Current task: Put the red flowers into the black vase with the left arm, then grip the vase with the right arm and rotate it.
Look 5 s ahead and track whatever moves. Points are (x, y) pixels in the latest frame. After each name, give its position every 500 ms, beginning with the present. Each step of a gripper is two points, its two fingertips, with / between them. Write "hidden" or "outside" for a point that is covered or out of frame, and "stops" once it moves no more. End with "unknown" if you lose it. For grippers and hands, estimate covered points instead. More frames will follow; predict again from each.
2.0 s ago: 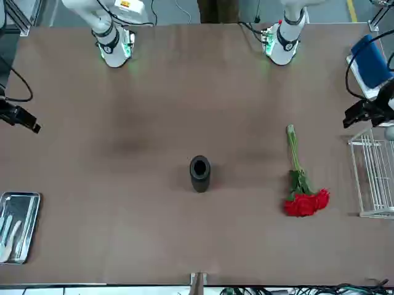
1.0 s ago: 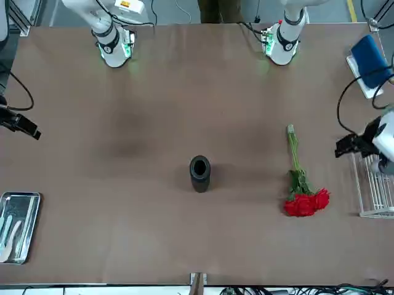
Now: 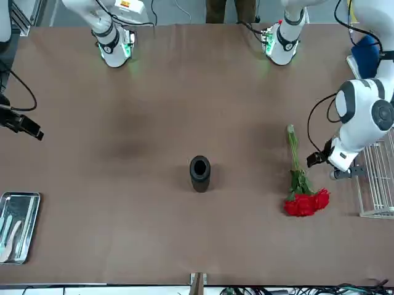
red rose bouquet: (303, 187) (303, 187) (303, 187) (303, 187) (303, 187) (306, 187) (319, 191) (332, 191) (337, 180) (321, 159) (293, 140)
right gripper: (308, 167)/(311, 160) (302, 162)/(308, 157) (295, 161)/(304, 157) (292, 163)/(302, 160) (291, 165)/(300, 162) (295, 164)/(299, 163) (302, 166)/(306, 163) (306, 163)/(310, 160) (298, 161)/(301, 155) (279, 161)/(281, 154) (255, 158)/(257, 153)

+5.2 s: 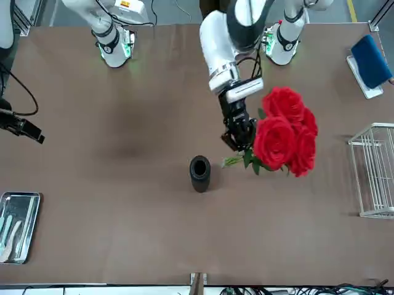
red rose bouquet: (281, 135) (251, 133) (222, 132) (219, 133) (215, 133) (212, 137) (209, 142) (207, 146) stops
right gripper: (244, 155)/(248, 152) (228, 153)/(232, 151) (211, 151)/(215, 149) (209, 152)/(213, 150) (206, 152)/(210, 150) (204, 155)/(208, 154) (202, 159)/(206, 157) (201, 161)/(206, 159) stops

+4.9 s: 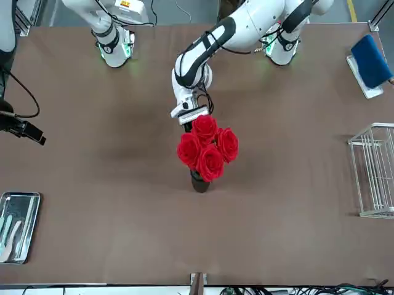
right gripper: (198, 162)/(206, 160) (198, 164)/(207, 162) (195, 164)/(208, 162) (193, 164)/(209, 160) (193, 165)/(209, 162) (193, 165)/(209, 161) (192, 163)/(209, 159) stops

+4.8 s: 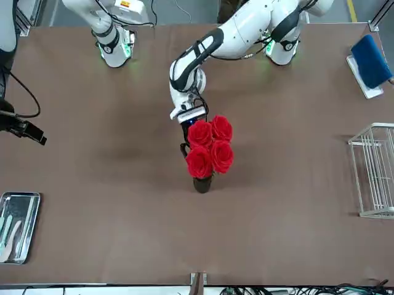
red rose bouquet: (210, 147) (211, 147) (211, 149) (203, 150) (195, 160) (196, 164) stops
left gripper: (44, 144)/(42, 136) (44, 144)/(42, 136) (45, 144)/(43, 136) (46, 144)/(44, 136) (46, 144)/(44, 136) (46, 144)/(44, 136) (47, 144)/(45, 136) (49, 144)/(48, 136) (70, 150)/(68, 143) (97, 155)/(95, 149) (129, 160)/(128, 154)
right gripper: (190, 162)/(207, 159) (190, 163)/(208, 159) (191, 165)/(209, 158) (192, 164)/(209, 156) (192, 163)/(209, 155) (190, 160)/(207, 152) (185, 146)/(199, 138) (174, 119)/(189, 112) (199, 118)/(213, 107) (252, 149)/(265, 133) (333, 170)/(347, 148)

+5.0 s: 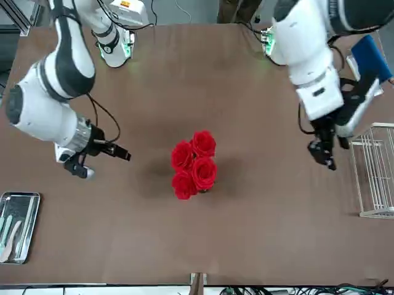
left gripper: (129, 160)/(128, 154) (160, 159)/(160, 154) (175, 159)/(178, 150) (187, 160)/(193, 147) (190, 164)/(198, 150) (192, 168)/(203, 153) (195, 172)/(209, 156) (195, 174)/(212, 160) stops
right gripper: (333, 170)/(347, 148) (347, 155)/(350, 140) (336, 140)/(339, 127) (327, 127)/(330, 117) (328, 126)/(331, 116) (330, 125)/(332, 115) (334, 126)/(336, 116) (339, 129)/(341, 119) (337, 129)/(339, 118) (336, 125)/(338, 115) (342, 126)/(344, 116)

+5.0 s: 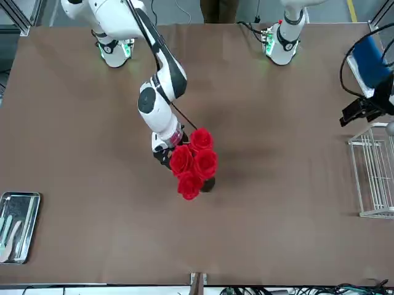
red rose bouquet: (194, 163) (195, 162) (198, 159) (201, 152) (202, 137) (199, 122) (195, 116) (191, 119) stops
black vase: (205, 174) (205, 172) (202, 170) (191, 168) (190, 163) (188, 159) (185, 154) stops
left gripper: (195, 174)/(211, 162) (195, 173)/(211, 161) (193, 171)/(209, 159) (183, 167)/(202, 162) (182, 155)/(199, 160) (182, 149)/(196, 160) (180, 144)/(191, 159) (180, 143)/(190, 158) (180, 143)/(190, 158) (180, 141)/(188, 160) (179, 138)/(187, 163)
right gripper: (342, 126)/(344, 116) (338, 128)/(340, 119) (337, 132)/(339, 122) (336, 132)/(337, 121) (338, 132)/(340, 121) (342, 132)/(344, 120) (336, 133)/(337, 122) (339, 133)/(340, 122) (355, 134)/(357, 124) (348, 133)/(350, 123) (338, 132)/(340, 121)

